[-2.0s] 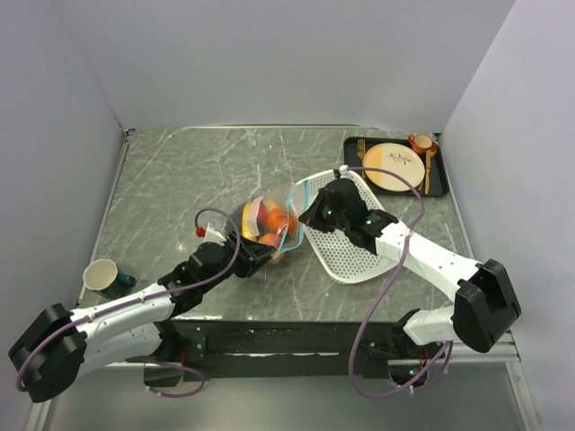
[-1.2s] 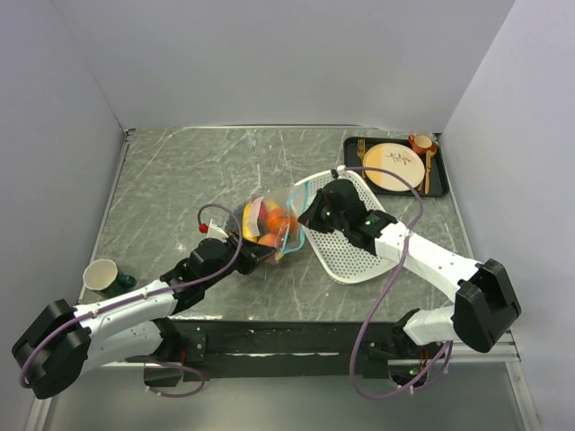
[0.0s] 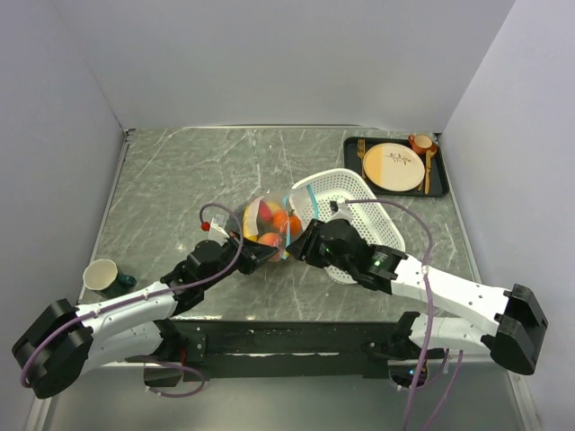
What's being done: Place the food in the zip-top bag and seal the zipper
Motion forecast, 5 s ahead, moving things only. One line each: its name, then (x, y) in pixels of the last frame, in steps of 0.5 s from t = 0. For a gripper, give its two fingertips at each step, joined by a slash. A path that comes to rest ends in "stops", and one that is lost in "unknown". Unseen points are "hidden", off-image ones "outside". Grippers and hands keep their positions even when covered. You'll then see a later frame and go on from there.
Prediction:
robot's left gripper: (277, 248)/(277, 248) (277, 247)/(277, 247) (277, 247)/(277, 247) (273, 253)/(276, 245) (273, 258)/(276, 248) (276, 254)/(277, 246) (276, 249)/(276, 249) (271, 252)/(271, 252) (273, 256)/(273, 256) stops
robot's right gripper: (287, 248)/(297, 251) (284, 248)/(291, 251) (286, 249)/(288, 249) (284, 247)/(285, 247) (285, 246)/(286, 246) (281, 251)/(281, 251) (279, 253)/(280, 253) (280, 252)/(281, 252) (282, 252)/(283, 252) (278, 249)/(279, 250) (276, 254)/(276, 254)

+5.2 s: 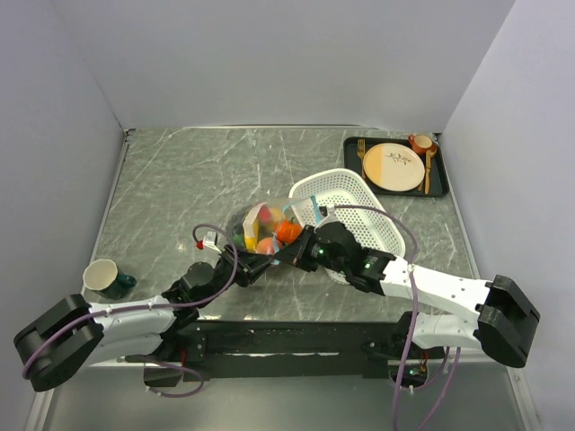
clear zip-top bag of food: (271, 228) (270, 229) (270, 230) (273, 232) (276, 235) (278, 237) stops
robot's left gripper: (272, 258)/(273, 255) (271, 256)/(271, 256) (269, 256)/(269, 256) (272, 260)/(272, 260) (278, 265)/(278, 265) (282, 270)/(282, 270) stops
robot's right gripper: (276, 256)/(277, 256) (276, 258)/(277, 259) (277, 255)/(278, 255) (279, 255)/(280, 256) (283, 260)/(284, 261) (285, 274)/(287, 275) (288, 280)/(295, 283) (287, 277)/(296, 281) (284, 275)/(291, 277) (284, 277)/(288, 278) (285, 275)/(285, 276)

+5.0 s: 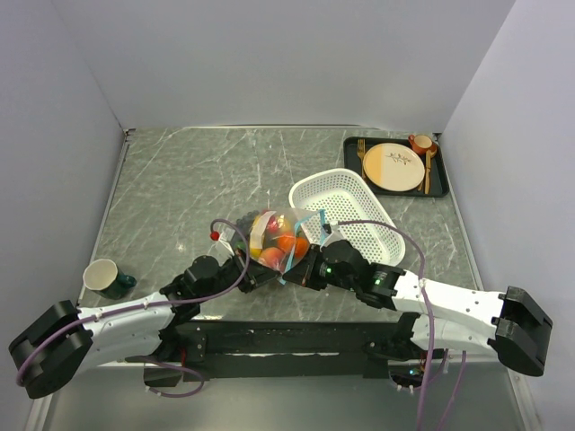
robot's left gripper: (280, 273)/(280, 273) (268, 276)/(272, 269) (269, 274)/(272, 268) (270, 271)/(271, 269) (269, 269)/(271, 266) (270, 272)/(272, 266) (270, 270)/(271, 267) (271, 269)/(271, 269) (269, 269)/(269, 269) (270, 273)/(270, 273) (271, 276)/(271, 276)
robot's right gripper: (285, 275)/(285, 276) (284, 271)/(285, 271) (279, 273)/(279, 273) (274, 275)/(275, 276) (276, 272)/(277, 273) (276, 270)/(276, 271) (275, 269)/(276, 269) (275, 270)/(275, 271) (276, 267)/(276, 268) (280, 268)/(280, 269) (289, 258)/(289, 258)

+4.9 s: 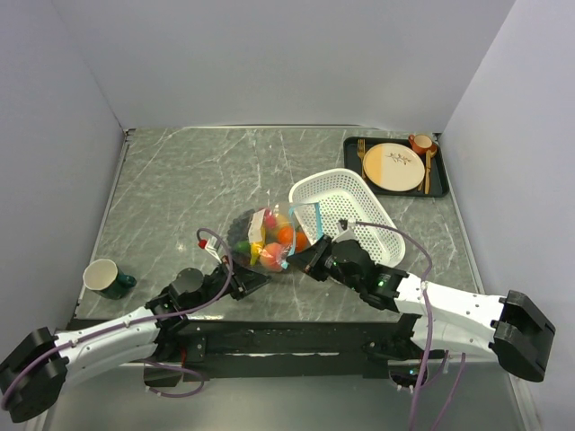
robot's left gripper: (271, 277)/(271, 277) (271, 275)/(276, 267) (273, 270)/(274, 266) (268, 262)/(269, 258) (270, 262)/(270, 260) (271, 263)/(271, 263) (269, 266)/(269, 266) (269, 270)/(269, 270) (263, 272)/(263, 272) (262, 276)/(262, 276) (259, 278)/(259, 278)
robot's right gripper: (289, 258)/(289, 258) (278, 262)/(279, 262) (275, 264)/(276, 264) (274, 264)/(275, 264) (274, 264)/(275, 264) (275, 265)/(276, 265) (277, 261)/(278, 262) (286, 256)/(286, 256) (297, 243)/(298, 244) (308, 231)/(309, 231) (321, 218)/(321, 218)

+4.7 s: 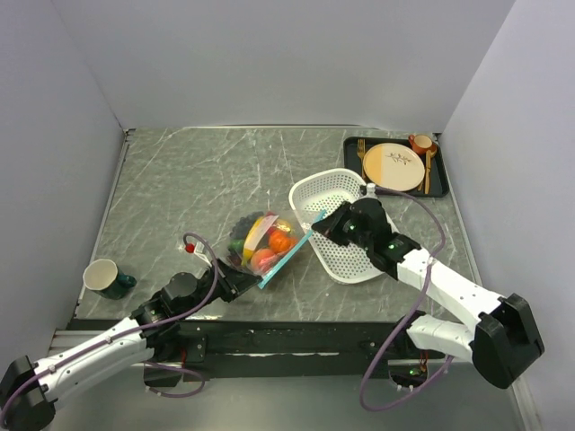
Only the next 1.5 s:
robot's left gripper: (260, 277)/(260, 277) (258, 279)/(258, 279) (255, 283)/(262, 278) (241, 254)/(259, 248)
robot's right gripper: (315, 225)/(316, 226) (323, 217)/(324, 217) (324, 215)/(324, 215) (331, 189)/(353, 200)

